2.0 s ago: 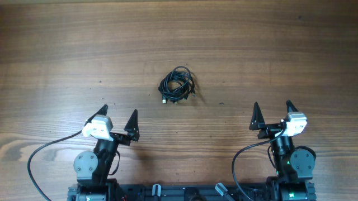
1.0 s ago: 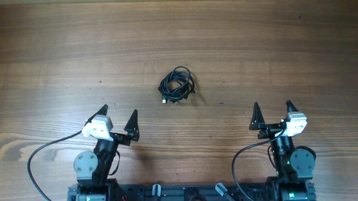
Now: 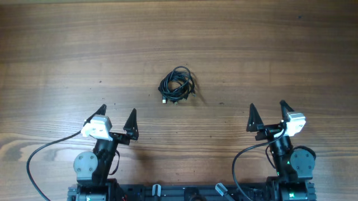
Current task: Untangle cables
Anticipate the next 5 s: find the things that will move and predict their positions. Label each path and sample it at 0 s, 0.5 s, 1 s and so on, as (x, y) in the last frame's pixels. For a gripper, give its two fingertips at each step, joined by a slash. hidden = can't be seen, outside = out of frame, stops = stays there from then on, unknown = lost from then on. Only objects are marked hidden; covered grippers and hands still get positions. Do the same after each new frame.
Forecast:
black cable: (177, 85) (177, 85) (177, 85) (177, 85) (178, 82) (179, 69) (180, 56) (181, 53) (172, 47) (167, 53) (173, 65)
black cable: (177, 85) (177, 85) (177, 85) (177, 85) (178, 82) (179, 69) (180, 56) (181, 53) (172, 47) (167, 53) (173, 65)
black cable: (176, 87) (176, 87) (176, 87) (176, 87) (177, 84) (178, 71) (179, 58) (181, 54) (171, 49) (166, 54) (173, 66)
robot's left gripper: (106, 105)/(133, 109) (107, 88)/(135, 93) (126, 62)/(151, 58) (153, 76)/(166, 75) (163, 80)/(170, 79) (163, 72)/(164, 72) (169, 62)/(169, 61) (183, 46)/(183, 46) (156, 36)/(156, 36) (158, 40)/(158, 40) (177, 51)/(177, 51)
robot's right gripper: (252, 104)/(280, 101) (251, 98)/(280, 91) (238, 77)/(262, 75) (230, 77)/(251, 80) (230, 77)/(251, 80) (216, 73)/(233, 77) (186, 68)/(198, 75) (194, 70)/(197, 72) (202, 77)/(203, 77) (205, 59)/(212, 58) (185, 60)/(197, 62)

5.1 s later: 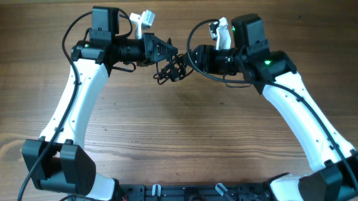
black cable: (173, 65) (172, 65) (161, 59) (139, 66) (158, 77) (145, 79) (144, 76) (142, 77) (133, 82) (133, 84) (134, 85)
black cable: (173, 65) (172, 65) (161, 59) (139, 66) (158, 77) (145, 79) (144, 76) (143, 77) (134, 82) stops
black cable: (172, 66) (171, 66) (161, 60) (140, 67) (158, 78) (144, 80) (144, 78) (142, 78) (133, 82) stops
robot's left gripper: (176, 51)/(176, 51) (176, 52)/(176, 52) (151, 41)/(151, 41) (138, 45)/(138, 45) (164, 59)/(164, 59) (126, 74)/(126, 74) (138, 77)/(138, 77) (121, 76)/(121, 75) (125, 73)/(136, 66) (134, 84)/(147, 80) (132, 88)/(144, 85)
robot's right gripper: (185, 59)/(196, 61) (176, 65)/(187, 68) (215, 69)/(216, 69) (190, 72)/(192, 72) (233, 62)/(237, 64) (229, 65)/(236, 67) (217, 67)/(226, 68) (214, 69)/(222, 70) stops

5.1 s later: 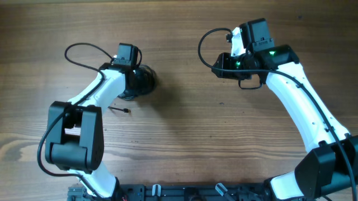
black cable: (134, 85) (142, 70) (148, 62) (154, 62) (166, 65) (184, 73) (205, 84) (219, 94) (226, 102) (228, 105) (224, 102)
black cable: (136, 83) (145, 63) (152, 52) (159, 54) (173, 59) (190, 68) (210, 81) (223, 92) (229, 101) (231, 105) (226, 101)
black cable: (135, 84) (143, 67) (150, 57) (157, 59) (169, 63) (184, 73) (200, 86) (212, 97) (217, 104) (220, 107) (217, 103)
robot's left gripper: (133, 89)/(143, 85) (141, 87)/(141, 87) (155, 54)/(155, 54) (165, 57)/(165, 57) (170, 59)/(170, 59) (137, 62)/(137, 62) (129, 57)/(129, 57) (151, 67)/(158, 66) (207, 81)/(216, 83) (214, 95)/(216, 96) (218, 97)/(218, 97)
robot's right gripper: (213, 69)/(222, 70) (213, 69)/(221, 70) (172, 68)/(179, 67) (159, 59)/(168, 60) (169, 53)/(176, 55) (225, 53)/(225, 53) (267, 62)/(267, 62) (257, 68)/(280, 81) (267, 65)/(291, 80) stops

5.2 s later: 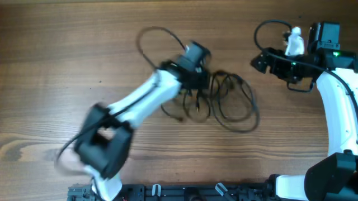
black cable: (223, 100) (215, 76) (228, 64) (215, 73) (224, 79) (228, 80) (227, 80) (222, 81) (211, 84) (211, 78) (210, 72)
black cable: (225, 99) (217, 75) (228, 64) (215, 72) (227, 74) (231, 74) (231, 73) (225, 74) (214, 77) (213, 78) (213, 80)
black cable: (215, 102) (211, 78) (224, 69) (212, 77) (225, 78) (229, 78) (229, 77) (224, 78) (213, 82) (211, 86) (210, 91)
robot's left gripper: (205, 82)/(205, 82) (206, 49)/(206, 49) (128, 38)/(128, 38) (138, 54)/(149, 49) (195, 60)/(213, 59) (226, 86)/(242, 91) (190, 66)/(207, 66) (191, 68)/(208, 68) (209, 59)/(228, 61) (197, 60)/(219, 61) (186, 20)/(188, 20)
robot's right gripper: (250, 63)/(270, 70) (206, 50)/(218, 55) (228, 56)/(229, 56) (217, 70)/(232, 75) (240, 55)/(255, 62) (252, 55)/(270, 66) (251, 92)/(265, 103) (242, 90)/(246, 94) (228, 73)/(229, 73) (248, 38)/(248, 38) (263, 37)/(264, 37)

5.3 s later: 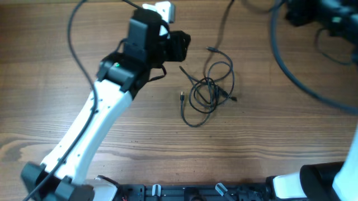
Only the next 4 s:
black cable: (210, 68) (240, 51) (257, 36) (272, 24) (284, 26) (279, 28) (274, 28) (270, 29) (319, 36)
black cable: (213, 82) (219, 85) (221, 92) (222, 98) (222, 98) (220, 98) (213, 99) (205, 100) (194, 94)
black cable: (209, 93) (222, 95) (234, 100) (244, 105) (244, 106) (240, 107) (226, 108) (212, 109) (191, 101)
robot's left gripper: (181, 38)/(190, 38) (184, 53)/(198, 52) (182, 56)/(197, 56) (182, 57)/(197, 56) (182, 57)/(197, 56) (225, 70)/(241, 76) (244, 84)/(258, 91) (228, 93)/(228, 93) (172, 70)/(172, 70)

